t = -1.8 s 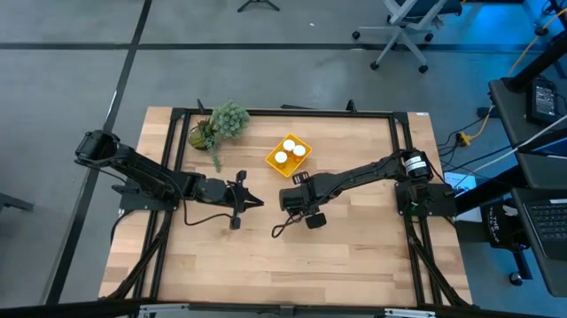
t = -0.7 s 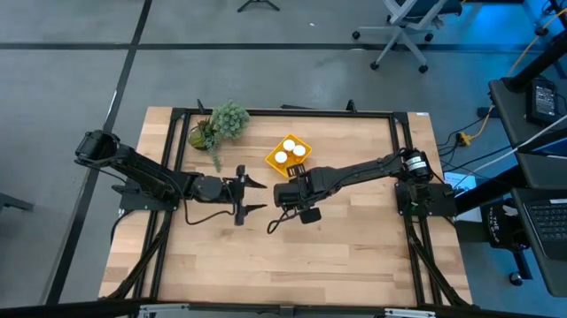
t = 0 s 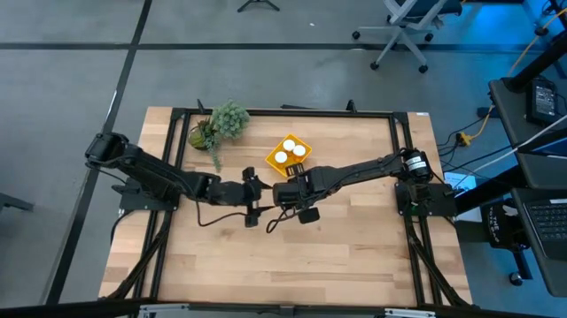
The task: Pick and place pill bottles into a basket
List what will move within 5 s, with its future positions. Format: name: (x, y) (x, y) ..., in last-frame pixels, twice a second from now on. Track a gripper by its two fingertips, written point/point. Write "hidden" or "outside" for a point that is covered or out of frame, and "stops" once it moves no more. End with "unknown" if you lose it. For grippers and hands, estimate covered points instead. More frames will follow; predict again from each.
robot's left gripper: (272, 188)/(274, 206) (279, 183)/(282, 201) (283, 184)/(285, 201) (282, 183)/(285, 200) (280, 185)/(283, 201) stops
robot's right gripper: (296, 198)/(294, 190) (294, 198)/(292, 189) (292, 198)/(290, 189) (291, 198)/(289, 189) (290, 198)/(288, 189) (290, 202)/(288, 193) (289, 204)/(286, 195) (287, 201)/(285, 192) (284, 200)/(282, 191) stops

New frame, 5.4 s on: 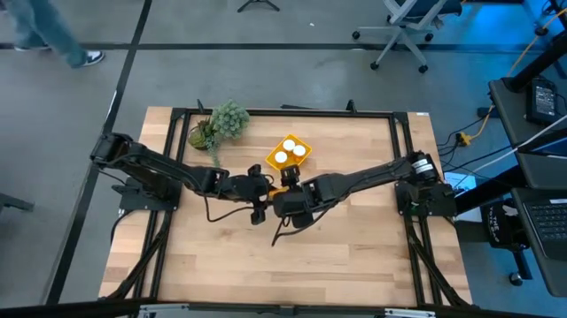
orange pill bottle with white cap: (279, 193) (274, 190) (262, 185) (259, 183) (264, 187) (271, 192) (272, 191) (272, 190) (272, 189) (272, 187) (274, 176)
robot's left gripper: (278, 192)/(279, 202) (274, 186)/(275, 197) (263, 182)/(264, 193) (260, 179)/(260, 191) (266, 182)/(265, 194) (273, 187)/(272, 199) (274, 186)/(273, 198) (274, 185)/(273, 197) (275, 180)/(274, 195) (263, 175)/(263, 192) (250, 170)/(252, 186)
robot's right gripper: (286, 201)/(283, 185) (292, 201)/(290, 185) (288, 202)/(288, 185) (287, 201)/(288, 183) (278, 201)/(277, 183) (272, 200)/(271, 181) (272, 200)/(271, 184) (272, 199)/(271, 186) (272, 199)/(271, 187) (272, 198)/(271, 186) (273, 181)/(275, 170)

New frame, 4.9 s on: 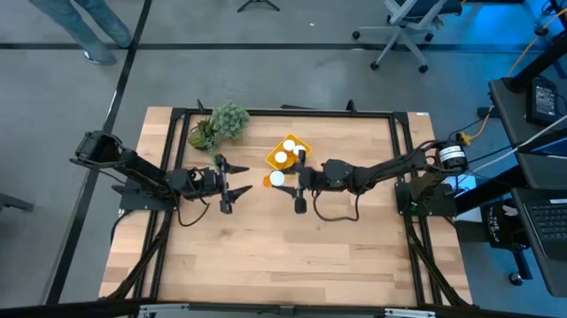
orange pill bottle with white cap: (274, 179) (277, 162) (281, 160) (285, 161) (288, 162) (290, 160) (289, 161) (290, 159) (288, 160) stops
robot's right gripper: (272, 186)/(273, 174) (273, 167)/(276, 157) (280, 164)/(285, 155) (283, 166)/(288, 157) (286, 167)/(292, 159) (288, 164)/(293, 156) (287, 165)/(292, 157) (287, 162)/(293, 155) (285, 164)/(291, 157) stops

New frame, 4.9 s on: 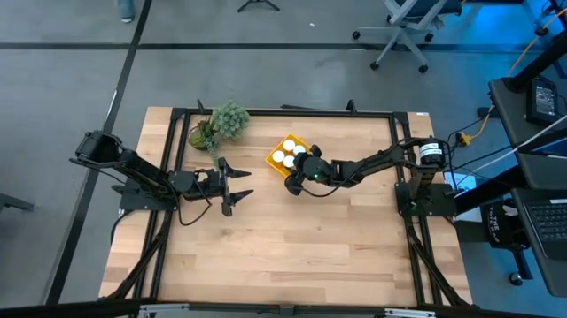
robot's left gripper: (252, 174)/(254, 190) (252, 174)/(254, 190) (252, 174)/(254, 190) (252, 174)/(254, 190) (252, 174)/(254, 190) (252, 175)/(254, 191) (252, 186)/(252, 200) (257, 197)/(257, 197) (241, 184)/(241, 184) (227, 175)/(227, 175) (222, 169)/(222, 169)
robot's right gripper: (285, 167)/(290, 160) (286, 169)/(291, 160) (285, 169)/(292, 159) (284, 169)/(291, 158) (279, 168)/(286, 157) (291, 161)/(294, 155) (304, 176)/(305, 176) (310, 189)/(310, 189) (310, 191)/(310, 190) (310, 191)/(310, 190) (324, 183)/(324, 182)

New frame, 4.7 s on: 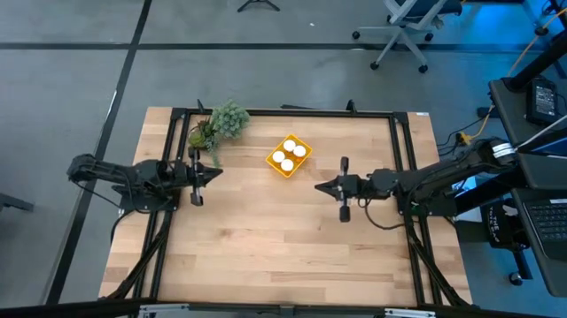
robot's right gripper: (314, 188)/(314, 188) (331, 180)/(331, 180) (343, 184)/(343, 183) (357, 190)/(357, 190) (357, 193)/(357, 193) (357, 193)/(356, 193) (356, 194)/(356, 194) (358, 189)/(358, 188) stops

